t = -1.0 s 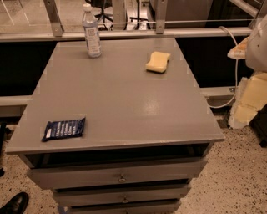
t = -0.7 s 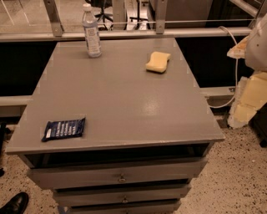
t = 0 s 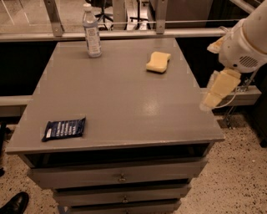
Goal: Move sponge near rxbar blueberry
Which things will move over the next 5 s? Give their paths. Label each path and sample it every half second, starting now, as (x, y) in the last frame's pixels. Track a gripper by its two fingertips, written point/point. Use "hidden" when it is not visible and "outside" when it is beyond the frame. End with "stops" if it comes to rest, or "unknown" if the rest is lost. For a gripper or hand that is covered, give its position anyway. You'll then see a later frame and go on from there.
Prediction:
yellow sponge: (158, 62) (158, 62) (158, 62) (158, 62) (158, 62) (158, 62) (157, 62) (158, 57) (159, 46) (153, 46) (151, 47)
robot gripper: (204, 108)/(208, 48) (189, 102)/(198, 50) (178, 96)/(193, 48) (159, 82)/(178, 48) (145, 74)/(164, 49) (144, 72)/(161, 53) (145, 70)/(155, 60) (149, 64)/(156, 57) (151, 54)/(156, 47) (146, 55)/(152, 46) (144, 57)/(150, 48)

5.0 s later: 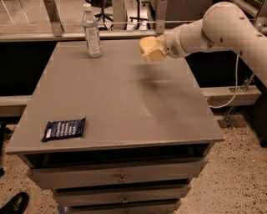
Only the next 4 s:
yellow sponge: (151, 47) (142, 54) (126, 64) (112, 78) (105, 94) (98, 102) (98, 107) (99, 112) (100, 114)
robot gripper: (144, 57)/(150, 48) (135, 65)/(141, 53) (121, 76)/(127, 60) (108, 93)/(114, 69) (101, 110)/(106, 84) (97, 117)/(99, 90) (97, 126)/(99, 89) (101, 136)/(102, 85) (107, 136)/(108, 79)

